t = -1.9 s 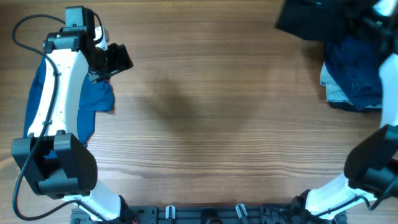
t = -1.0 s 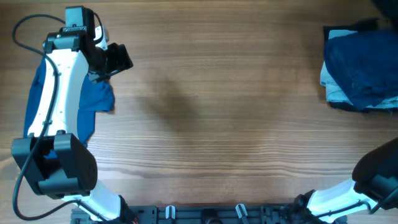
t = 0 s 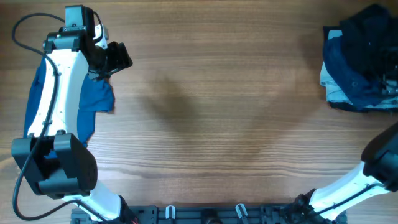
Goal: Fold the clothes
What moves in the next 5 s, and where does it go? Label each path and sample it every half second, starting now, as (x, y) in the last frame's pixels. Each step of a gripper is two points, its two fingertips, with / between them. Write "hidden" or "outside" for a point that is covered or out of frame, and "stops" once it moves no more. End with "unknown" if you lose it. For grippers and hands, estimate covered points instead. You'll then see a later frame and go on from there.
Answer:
robot's left gripper: (110, 70)/(131, 62) (110, 70)/(131, 61) (110, 68)/(131, 60) (110, 68)/(131, 60) (110, 68)/(131, 60) (109, 68)/(131, 59) (109, 68)/(131, 59) (108, 68)/(133, 58) (106, 68)/(134, 57) (90, 62)/(124, 51) (87, 71)/(122, 60)
robot's right gripper: (382, 55)/(382, 81) outside outside (387, 46)/(389, 46) (389, 43)/(395, 46) (390, 8)/outside (341, 38)/(362, 42) (341, 31)/(368, 37) outside outside outside

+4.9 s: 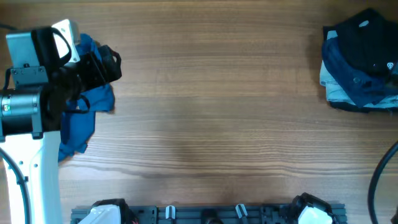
robot's left gripper: (86, 70)/(122, 59) (91, 71)/(127, 63) (111, 83)/(148, 93) (111, 123)/(148, 133) (105, 47)/(146, 68) (115, 100)/(150, 114) (103, 112)/(136, 116) (99, 121)/(131, 119) (95, 120)/(128, 118) stops
robot's right gripper: outside (397, 28)/outside (364, 40)/(394, 62) (344, 49)/(369, 70) (338, 52)/(361, 72) (340, 49)/(363, 69) stops

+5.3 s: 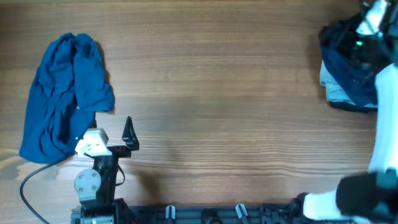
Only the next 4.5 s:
robot's right gripper: (318, 32)/(347, 47) (296, 40)/(336, 37) (278, 94)/(314, 85) (271, 115)/(303, 108) (271, 119)/(304, 112) stops

